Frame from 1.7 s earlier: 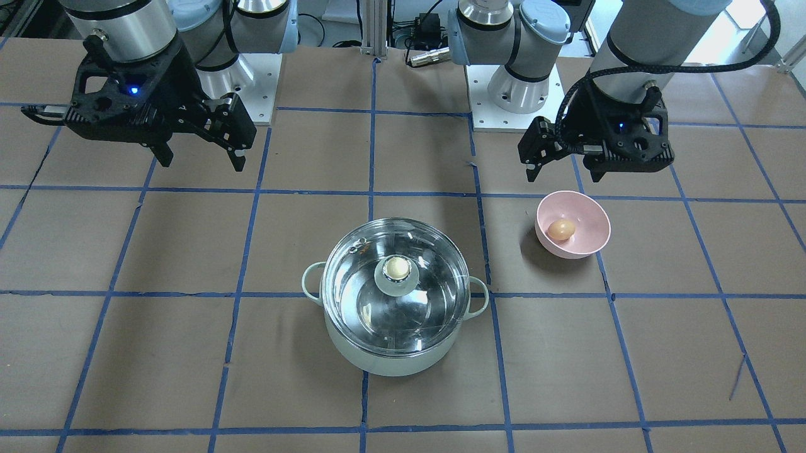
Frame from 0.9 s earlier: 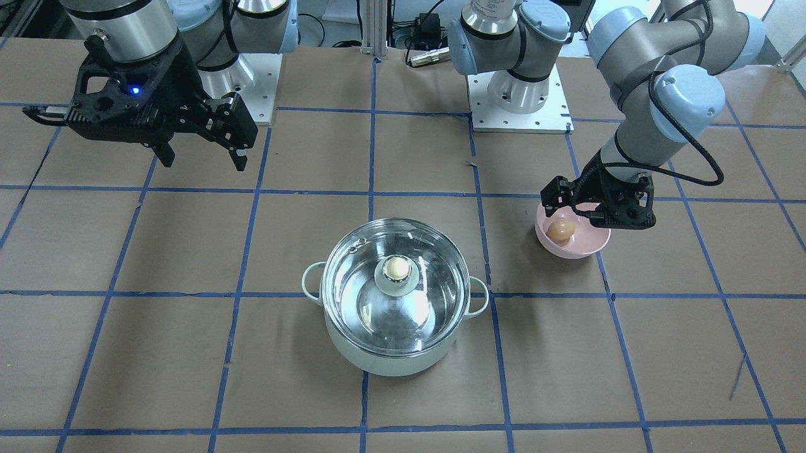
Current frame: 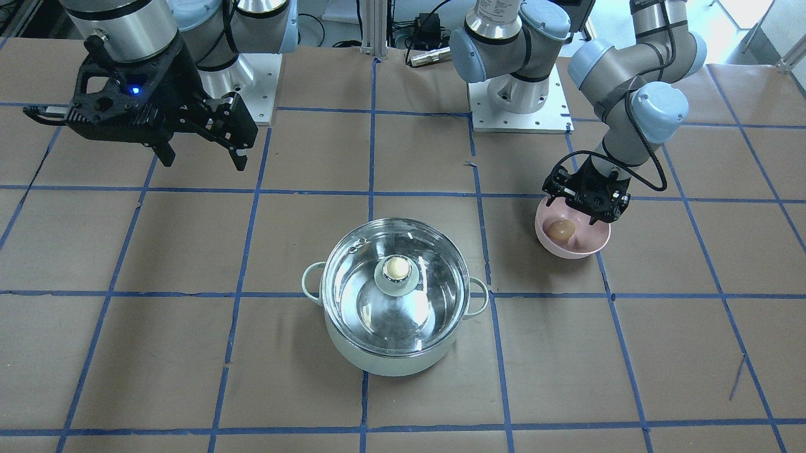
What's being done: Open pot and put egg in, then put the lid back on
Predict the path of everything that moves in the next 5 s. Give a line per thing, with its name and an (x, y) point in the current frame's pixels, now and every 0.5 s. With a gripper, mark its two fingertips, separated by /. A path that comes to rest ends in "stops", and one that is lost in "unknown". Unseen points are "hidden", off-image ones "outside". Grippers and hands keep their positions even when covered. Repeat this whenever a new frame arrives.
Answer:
robot's left gripper: (587, 222)/(548, 205) (585, 229)/(548, 210) (583, 232)/(547, 209) (588, 244)/(555, 218) (587, 251)/(555, 223) (581, 251)/(550, 223) (577, 251)/(546, 223) (577, 250)/(546, 222) (576, 248)/(545, 222) (577, 249)/(547, 224) (570, 246)/(553, 231)
robot's right gripper: (240, 164)/(173, 160) (240, 165)/(172, 160) (241, 164)/(174, 160) (240, 163)/(173, 158) (240, 163)/(173, 158) (241, 164)/(174, 159) (242, 164)/(175, 160) (281, 181)/(213, 178) (313, 222)/(241, 220) (327, 230)/(255, 231) (338, 267)/(274, 271)

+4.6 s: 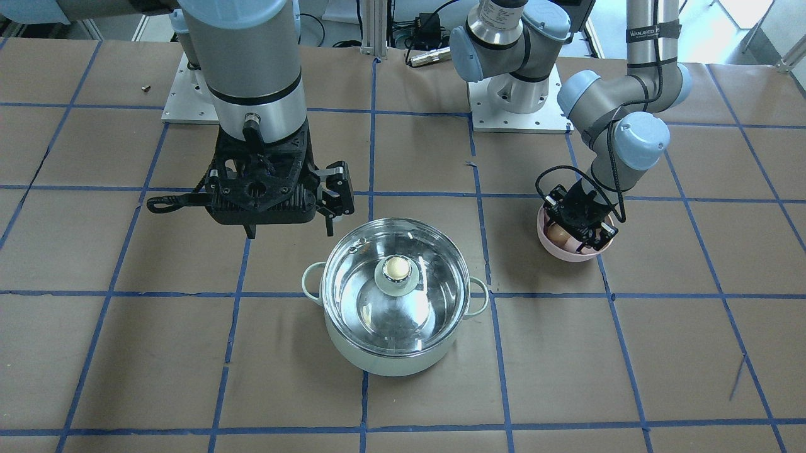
brown egg: (559, 234) (563, 237) (569, 239) (577, 240) (586, 242) (597, 239) (590, 240) (539, 254) (488, 268) (448, 283) (423, 302)
glass pot lid with knob: (395, 284) (395, 284) (395, 284) (395, 284) (395, 284) (394, 279) (375, 263) (312, 224) (249, 186) (212, 164) (211, 166)
robot's left gripper: (576, 249)/(548, 225) (570, 246)/(553, 232) (573, 247)/(556, 233) (582, 250)/(564, 235) (593, 250)/(573, 237) (605, 246)/(582, 234) (611, 245)/(587, 234) (581, 250)/(554, 243) (518, 260)/(490, 257) (445, 284)/(418, 283) (428, 295)/(401, 294)
robot's right gripper: (328, 231)/(256, 233) (342, 271)/(280, 276) (403, 279)/(345, 283) (423, 280)/(376, 282) (415, 274)/(374, 277) (410, 273)/(380, 276) (389, 238)/(356, 240) (273, 162)/(236, 163) (228, 142)/(191, 145) stops

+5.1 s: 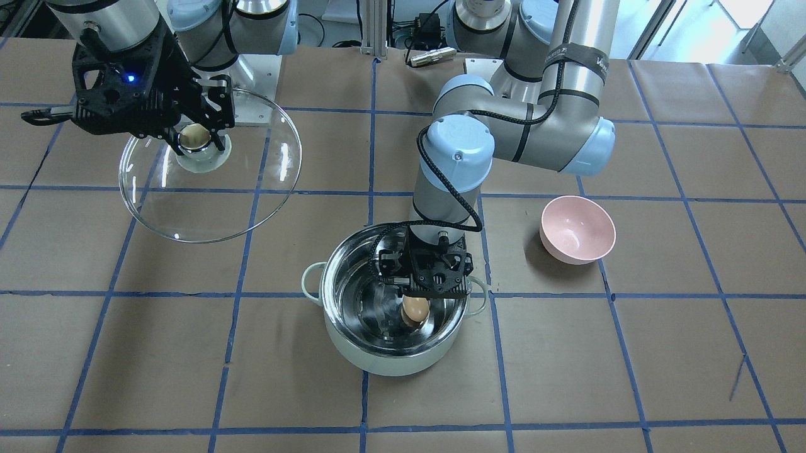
brown egg: (416, 307) (429, 296) (435, 292) stops
glass pot lid with knob: (210, 166) (212, 165) (248, 185) (310, 221) (371, 257) (394, 270) (396, 278) (396, 286) stops
robot's left gripper: (430, 294)/(401, 293) (489, 279)/(435, 279) (569, 220)/(513, 220) (585, 188)/(525, 187) (582, 172)/(522, 171) (588, 113)/(526, 111) (595, 120)/(532, 119) (596, 131)/(532, 129) (602, 142)/(540, 142) (596, 150)/(537, 150) (591, 151)/(531, 151)
robot's right gripper: (222, 143)/(185, 147) (221, 143)/(184, 147) (235, 144)/(198, 148) (276, 190)/(239, 195) (383, 234)/(350, 238) (410, 249)/(380, 253) (407, 265)/(378, 270) (409, 274)/(380, 279) (409, 277)/(380, 282) (405, 273)/(376, 278) (406, 271)/(377, 276)

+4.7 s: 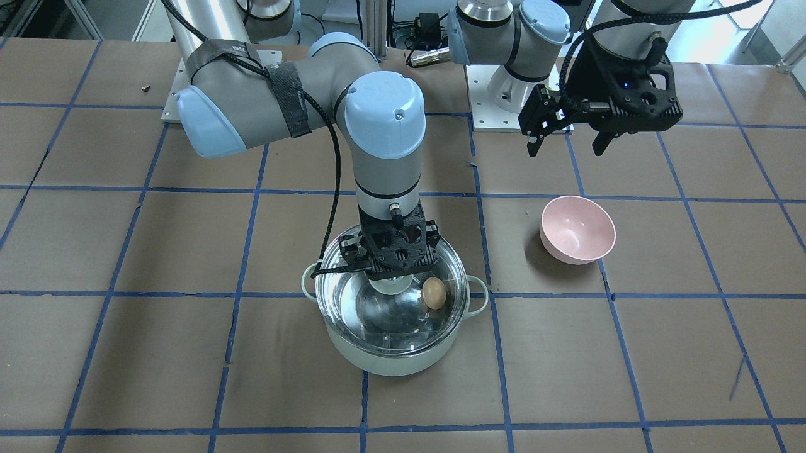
robot's right gripper: (404, 271)/(375, 276) (406, 271)/(377, 276) (407, 273)/(377, 279) (406, 274)/(377, 279) (408, 274)/(378, 279) (408, 275)/(378, 280) (409, 263)/(369, 270) (348, 210)/(299, 218) (270, 148)/(206, 153) (270, 139)/(206, 143) (277, 140)/(213, 146)

